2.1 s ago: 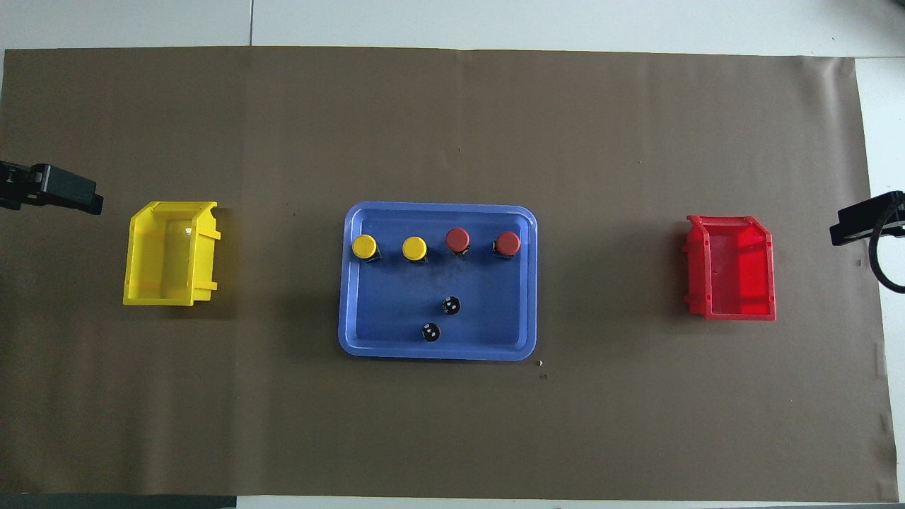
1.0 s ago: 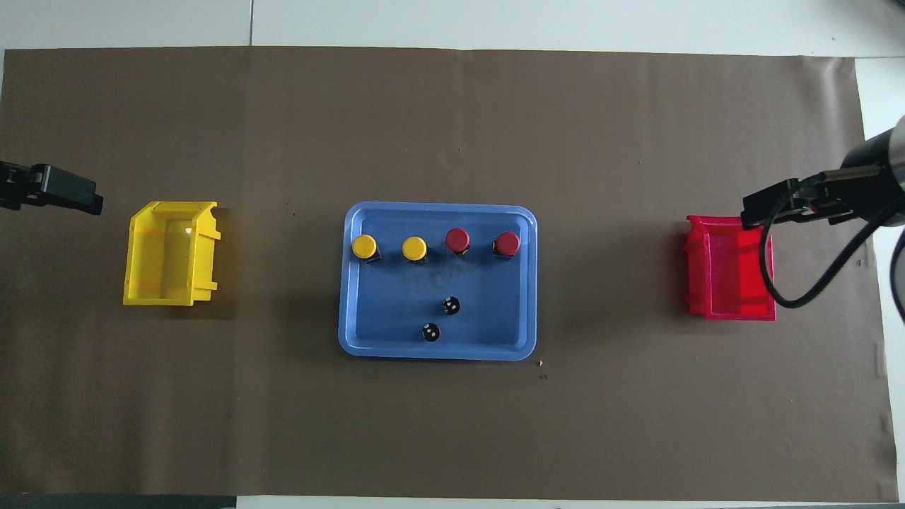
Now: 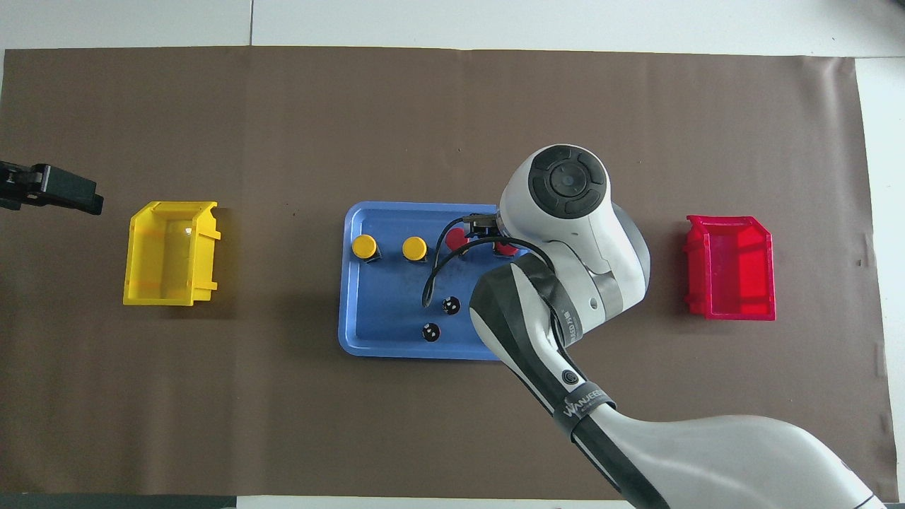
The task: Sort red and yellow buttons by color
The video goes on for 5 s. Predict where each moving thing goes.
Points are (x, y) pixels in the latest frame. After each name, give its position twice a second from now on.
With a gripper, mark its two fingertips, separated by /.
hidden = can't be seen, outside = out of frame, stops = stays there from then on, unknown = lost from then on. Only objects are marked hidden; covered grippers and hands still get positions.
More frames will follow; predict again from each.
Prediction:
red button: (506, 245) hidden hidden hidden hidden (738, 276) (734, 286) (733, 287) hidden (733, 287) (733, 287)
yellow button: (365, 247) (365, 247) (365, 247) (365, 247) (365, 247) (365, 249) (322, 248) (210, 238) (137, 241) (157, 264) (165, 273)
robot's left gripper: (92, 204)/(16, 201) (92, 204)/(16, 201) (90, 210)/(14, 206) (163, 201)/(91, 206) (363, 243)/(311, 251) (378, 238)/(336, 246) (373, 245)/(351, 250) (247, 222)/(220, 225) (131, 229)/(105, 228) (161, 258)/(138, 256) (168, 269)/(140, 267)
robot's right gripper: (538, 232)/(485, 232) (533, 244)/(488, 244) (524, 242)/(492, 242) (562, 217)/(536, 218) (770, 240)/(744, 247) (765, 266)/(742, 274) (757, 276)/(735, 284) (752, 281)/(723, 291) (746, 226)/(692, 242) (533, 206)/(472, 209) (493, 216)/(439, 217)

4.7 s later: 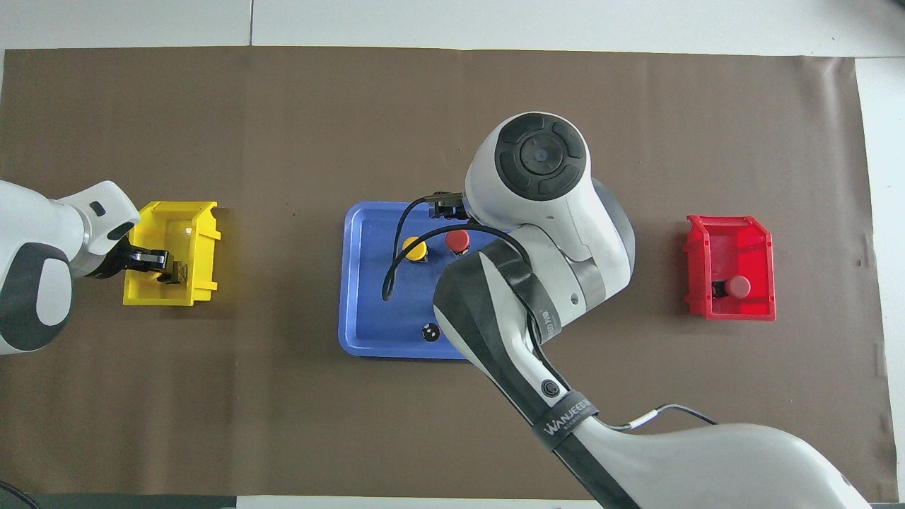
red button: (458, 240) hidden hidden hidden hidden hidden (744, 236) (738, 243) (731, 252) stops
yellow button: (414, 249) (414, 249) (414, 249) (414, 249) (414, 249) (414, 249) hidden hidden (304, 216) (212, 206) (118, 199)
robot's left gripper: (165, 265)/(142, 264) (172, 267)/(131, 264) (110, 225)/(42, 220) (42, 205)/outside (255, 200)/(193, 198) (353, 214)/(297, 216) (426, 242)/(373, 246) (426, 246)/(392, 250) (383, 234)/(359, 237) (162, 182)/(133, 182) (118, 198)/(91, 199)
robot's right gripper: (510, 210)/(452, 212) (489, 219)/(436, 221) (485, 232)/(442, 235) (481, 233)/(446, 236) (475, 234)/(451, 236) (528, 218)/(504, 222) (759, 217)/(734, 226) (763, 230)/(742, 240) (744, 241)/(723, 251) (759, 240)/(721, 259) (843, 221)/(781, 241)

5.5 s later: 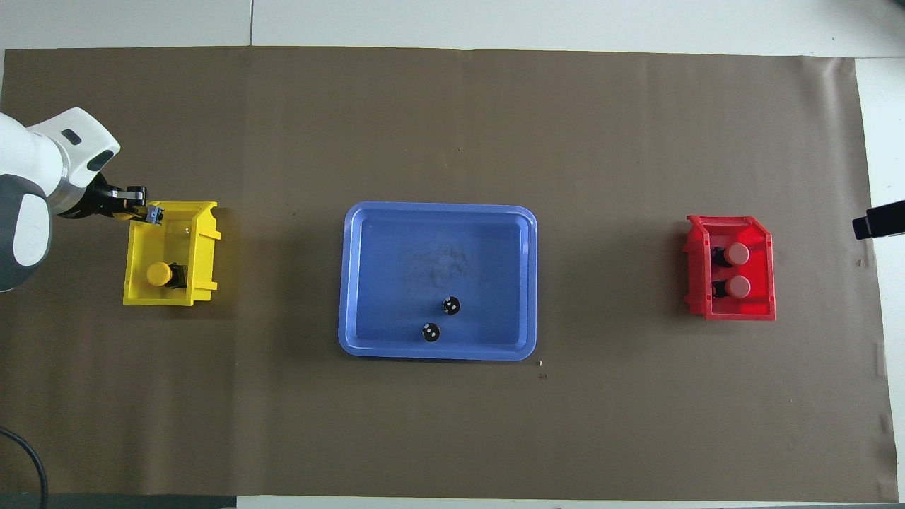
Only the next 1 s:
yellow button: (140, 213) (161, 229) (169, 234)
robot's left gripper: (137, 208)/(110, 208) (161, 231)/(136, 231) (179, 227)/(139, 227)

